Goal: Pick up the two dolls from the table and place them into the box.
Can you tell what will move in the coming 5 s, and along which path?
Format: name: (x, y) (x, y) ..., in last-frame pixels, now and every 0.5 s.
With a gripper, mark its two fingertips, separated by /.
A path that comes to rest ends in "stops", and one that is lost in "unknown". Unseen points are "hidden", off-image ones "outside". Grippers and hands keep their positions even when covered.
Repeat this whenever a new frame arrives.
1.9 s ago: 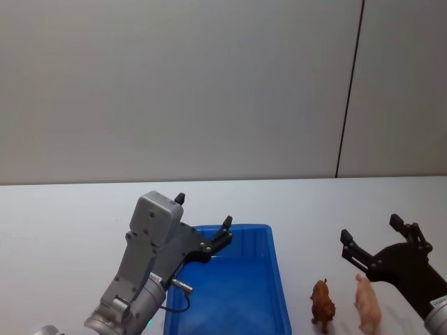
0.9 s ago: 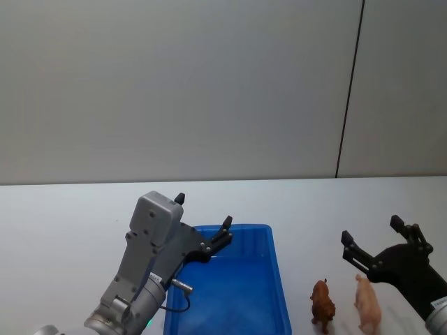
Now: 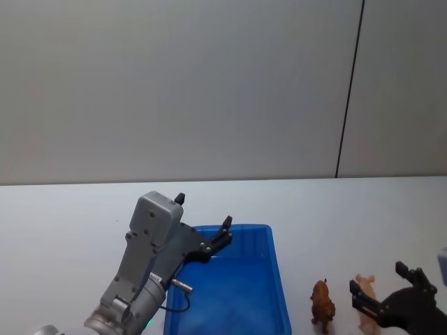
pink toy pig: (368, 304) (368, 304) (368, 304) (362, 292) (347, 260) (332, 229) (274, 265) (237, 292) (230, 306) (223, 319) (221, 322)
robot's right gripper: (353, 286)/(396, 267) (350, 304)/(393, 288) (348, 311)/(386, 300) (358, 306)/(376, 301) (357, 277)/(373, 273) (324, 238)/(340, 232) (265, 235)/(280, 228) (235, 250)/(265, 233) (258, 244)/(296, 224) (297, 258)/(337, 241) (309, 296)/(349, 279)

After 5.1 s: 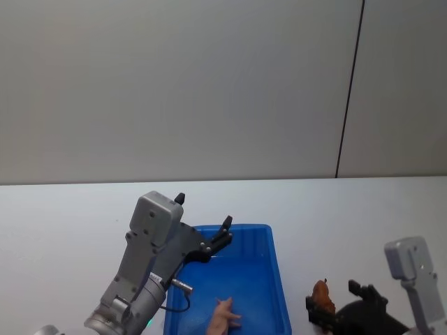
pink toy pig: (221, 322) (221, 322) (221, 322) (221, 322) (221, 322) (214, 325) (209, 325) stops
brown toy lion: (323, 305) (323, 305) (326, 293) (321, 257) (289, 231) (238, 289) (230, 308) stops
robot's left gripper: (181, 194)/(226, 217) (181, 194)/(226, 217) (181, 194)/(226, 217) (181, 194)/(226, 217) (181, 194)/(226, 217) (181, 194)/(226, 217) (181, 194)/(226, 217) (181, 194)/(226, 217) (165, 203)/(211, 225) (121, 243)/(170, 263) (97, 283)/(146, 301)
robot's right gripper: (308, 303)/(349, 286) (309, 317)/(341, 305) (317, 303)/(335, 296) (315, 269)/(333, 262) (284, 239)/(301, 231) (243, 253)/(270, 240) (251, 255)/(289, 234) (292, 262)/(330, 241) (306, 265)/(344, 245) (310, 266)/(348, 246) (311, 266)/(350, 246)

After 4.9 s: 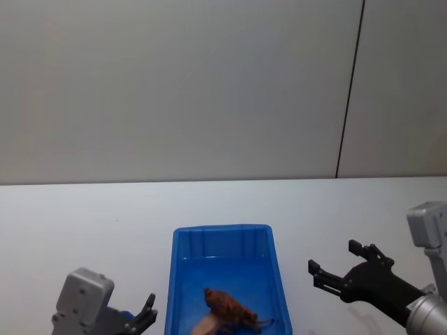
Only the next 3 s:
round blue toy: (124, 327) (124, 327) (124, 327) (126, 327) (127, 302) (154, 266) (196, 293)
robot's left gripper: (100, 277)/(149, 295) (94, 299)/(140, 316) (99, 310)/(142, 328) (113, 316)/(140, 329) (116, 290)/(136, 301) (151, 242)/(167, 252) (186, 220)/(216, 244)

